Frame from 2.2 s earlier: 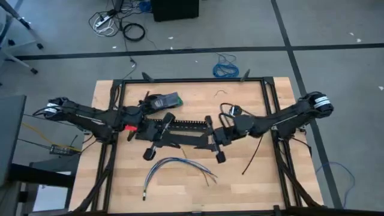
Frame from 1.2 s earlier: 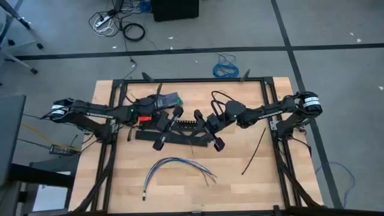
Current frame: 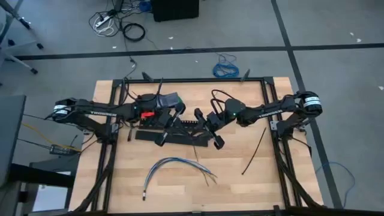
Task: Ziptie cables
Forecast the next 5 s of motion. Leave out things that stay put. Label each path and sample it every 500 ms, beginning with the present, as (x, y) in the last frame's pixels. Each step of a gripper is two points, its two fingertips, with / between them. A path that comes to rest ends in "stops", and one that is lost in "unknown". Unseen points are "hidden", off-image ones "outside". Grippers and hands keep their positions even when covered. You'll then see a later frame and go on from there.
black zip tie: (193, 143) (183, 141) (174, 139) (173, 136) (173, 133) (172, 131) (173, 129) (174, 128) (175, 126) (175, 124) (175, 122)
left gripper: (189, 135)/(188, 136) (190, 130)/(187, 136) (190, 125)/(185, 135) (191, 121)/(188, 133) (193, 118)/(190, 131) (194, 115)/(192, 129) (194, 117)/(193, 129) (195, 120)/(194, 130) (195, 122)/(194, 130) (192, 119)/(191, 128) (188, 121)/(188, 126)
right gripper: (189, 136)/(191, 139) (186, 133)/(188, 135) (184, 130)/(184, 131) (185, 129)/(186, 130) (187, 128)/(187, 129) (188, 127)/(188, 128) (189, 127)/(189, 128) (190, 127)/(190, 128) (191, 127)/(191, 128) (196, 121)/(195, 129) (196, 121)/(196, 128)

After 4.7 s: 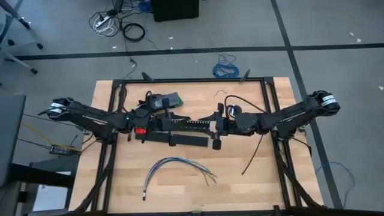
black zip tie: (175, 123) (175, 121) (177, 124) (179, 127) (180, 130) (183, 131) (187, 132) (190, 134) stops
left gripper: (191, 118)/(190, 127) (187, 123)/(187, 126) (187, 132)/(187, 133) (188, 141)/(188, 143) (192, 148)/(192, 149) (197, 150)/(197, 151) (201, 154)/(201, 155) (206, 158)/(206, 159) stops
right gripper: (197, 119)/(197, 129) (195, 121)/(195, 128) (193, 121)/(192, 126) (190, 119)/(190, 125) (192, 124)/(192, 128) (192, 129)/(193, 132) (192, 128)/(194, 131) (191, 125)/(192, 128) (188, 122)/(189, 125) (186, 119)/(187, 121) (185, 118)/(186, 120)

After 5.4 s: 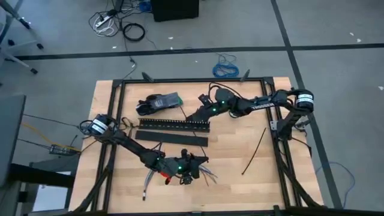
black zip tie: (194, 133) (195, 133) (196, 133) (195, 133) (192, 133) (188, 135) (187, 143) (189, 148) (190, 153) (189, 157) (189, 158)
left gripper: (209, 158)/(209, 159) (209, 157)/(209, 158) (209, 158)/(209, 159) (208, 157)/(208, 158) (202, 152)/(202, 154) (188, 151)/(188, 152) (180, 156)/(179, 157) (179, 164)/(179, 165) (180, 167)/(180, 168) (182, 168)/(181, 170) (184, 168)/(183, 169)
right gripper: (185, 119)/(186, 120) (185, 119)/(186, 120) (185, 118)/(186, 120) (185, 119)/(185, 120) (184, 122)/(184, 123) (184, 123)/(184, 124) (187, 129)/(187, 131) (187, 139)/(187, 140) (188, 147)/(188, 148) stops

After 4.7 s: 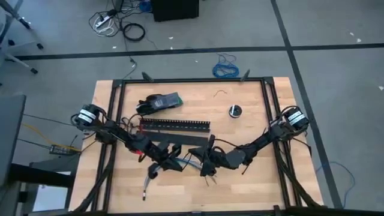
left gripper: (183, 170)/(182, 171) (184, 167)/(184, 168) (186, 164)/(185, 165) (187, 162)/(186, 163) (187, 162)/(187, 163) (187, 162)/(187, 164) (187, 162)/(187, 163) stops

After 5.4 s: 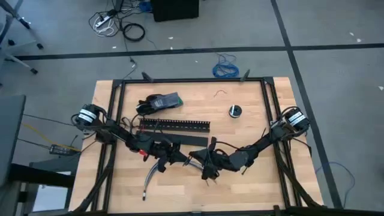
black zip tie: (188, 160) (187, 159) (187, 158) (189, 154) stops
left gripper: (189, 159)/(188, 160) (189, 157)/(189, 158) (190, 156)/(190, 157) (192, 151)/(191, 152) (192, 149)/(191, 150) (192, 147)/(191, 148) (192, 146)/(191, 148) (192, 146)/(191, 148) (192, 146)/(191, 148) (192, 147)/(191, 149) (191, 147)/(189, 150)
right gripper: (189, 152)/(189, 154) (189, 152)/(189, 153) (189, 150)/(188, 152) (194, 144)/(191, 154) (195, 143)/(191, 152) (195, 142)/(191, 150) (194, 145)/(191, 150) (190, 149)/(190, 151) (188, 150)/(188, 151) (190, 147)/(189, 149) (196, 144)/(195, 147)

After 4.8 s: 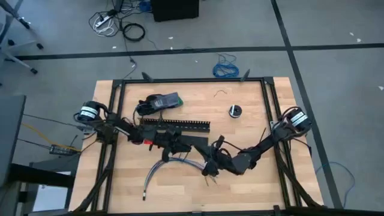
black zip tie: (184, 154) (191, 151) stops
left gripper: (191, 148)/(190, 151) (190, 145)/(188, 149) (183, 145)/(181, 148) (176, 145)/(174, 148) (171, 144)/(169, 147) (174, 143)/(173, 146) (178, 142)/(177, 145) (182, 140)/(180, 146) stops
right gripper: (194, 143)/(193, 146) (199, 146)/(198, 148) (203, 137)/(202, 139) (207, 128)/(207, 130) (211, 124)/(211, 126) (217, 141)/(218, 143) (222, 159)/(225, 160) (229, 163)/(233, 167) (234, 165)/(239, 169) (234, 166)/(238, 170) (231, 168)/(236, 171)

